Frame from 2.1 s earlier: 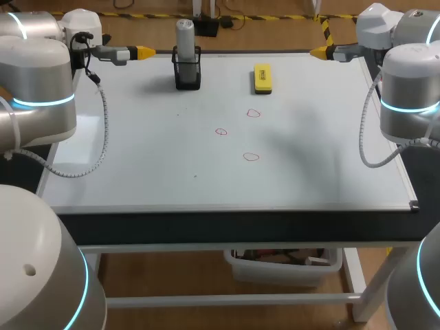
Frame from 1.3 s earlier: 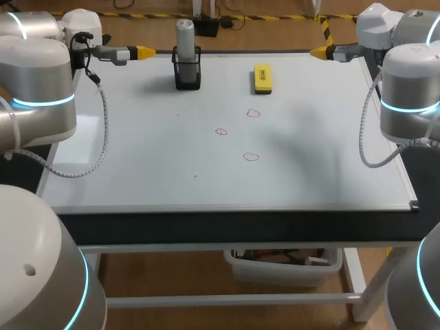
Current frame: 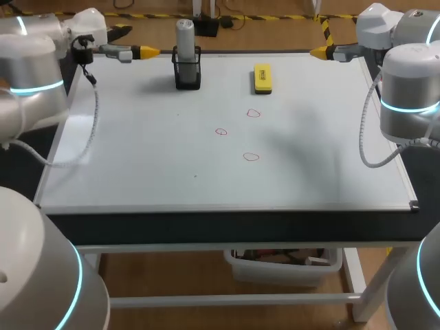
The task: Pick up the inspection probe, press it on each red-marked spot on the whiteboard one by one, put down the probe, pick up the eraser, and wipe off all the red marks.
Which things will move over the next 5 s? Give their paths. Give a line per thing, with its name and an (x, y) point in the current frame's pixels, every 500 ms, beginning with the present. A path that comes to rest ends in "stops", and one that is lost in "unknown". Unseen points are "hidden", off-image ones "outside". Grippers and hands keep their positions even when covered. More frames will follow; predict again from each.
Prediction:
gray inspection probe: (186, 52) (186, 52) (186, 52) (186, 52) (186, 52) (186, 52) (186, 52) (186, 44) (183, 27) (169, 15) (136, 23)
robot's left gripper: (144, 38) (161, 32) (177, 36) (188, 38) (196, 39) (197, 39) (194, 39) (194, 27) (190, 4) outside outside

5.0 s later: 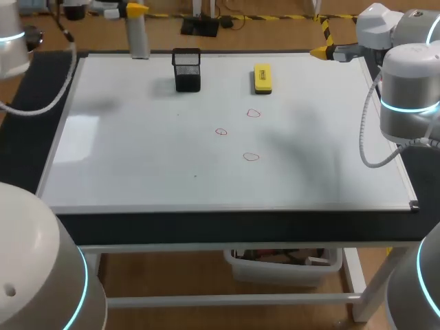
gray inspection probe: (136, 23) (110, 37) (98, 50) (97, 53) stops
robot's left gripper: outside (116, 17) (104, 29) stops
robot's right gripper: (333, 37) (333, 37) (333, 37) (327, 38) (306, 32) (287, 43) (284, 46) (282, 48) (278, 58) (271, 68) (265, 71)

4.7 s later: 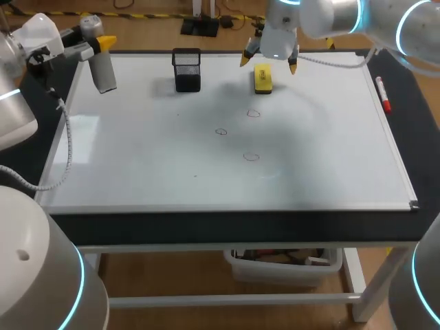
gray inspection probe: (98, 54) (98, 54) (98, 54) (98, 54) (98, 54) (98, 54) (98, 54) (98, 54) (98, 54) (100, 54) (137, 70)
yellow whiteboard eraser: (263, 79) (263, 79) (263, 79) (263, 79) (270, 78) (291, 77) (319, 87) (337, 96) stops
robot's left gripper: (102, 32) (102, 32) (102, 32) (102, 32) (102, 32) (102, 32) (102, 32) (102, 32) (102, 32) (105, 32) (143, 49)
robot's right gripper: (268, 69) (263, 73) (263, 78) (263, 78) (269, 77) (293, 77) (322, 87) (339, 95) stops

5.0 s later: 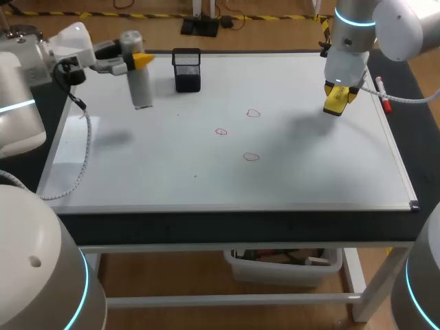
gray inspection probe: (137, 70) (171, 85) (206, 100) (221, 101) (223, 102) (222, 102) (221, 103) (221, 102) (203, 81) (156, 68) (132, 67)
robot's left gripper: (143, 49) (187, 73) (216, 82) (231, 83) (232, 84) (231, 86) (230, 87) (230, 87) (211, 63) (161, 49) (122, 45)

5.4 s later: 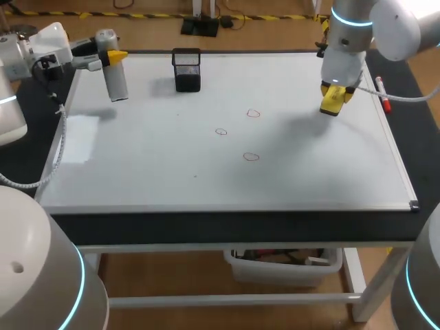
yellow whiteboard eraser: (334, 98) (292, 106) (250, 114) (216, 121) (219, 126) (222, 130) (227, 134) (236, 133) (227, 129) (220, 128) (217, 135)
robot's right gripper: (337, 96) (288, 103) (240, 110) (214, 119) (210, 129) (216, 133) (228, 132) (236, 131) (237, 121) (217, 125) (216, 132)

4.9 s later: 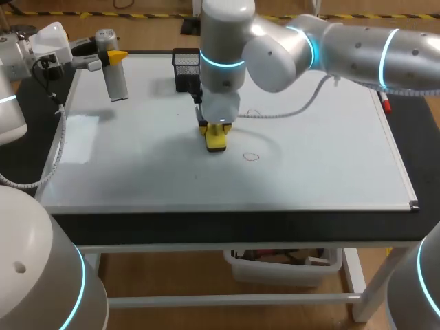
gray inspection probe: (112, 65) (112, 65) (112, 65) (112, 65) (112, 65) (112, 65) (114, 66) (126, 68) (163, 77) (202, 82) (231, 83)
yellow whiteboard eraser: (215, 135) (224, 135) (238, 131) (261, 120) (295, 116) (329, 112) (357, 109) stops
robot's left gripper: (117, 45) (117, 45) (117, 45) (117, 45) (117, 45) (117, 45) (117, 45) (132, 49) (171, 61) (215, 64) (246, 67)
robot's right gripper: (215, 131) (224, 134) (236, 131) (264, 116) (313, 110) (354, 109) (360, 109) stops

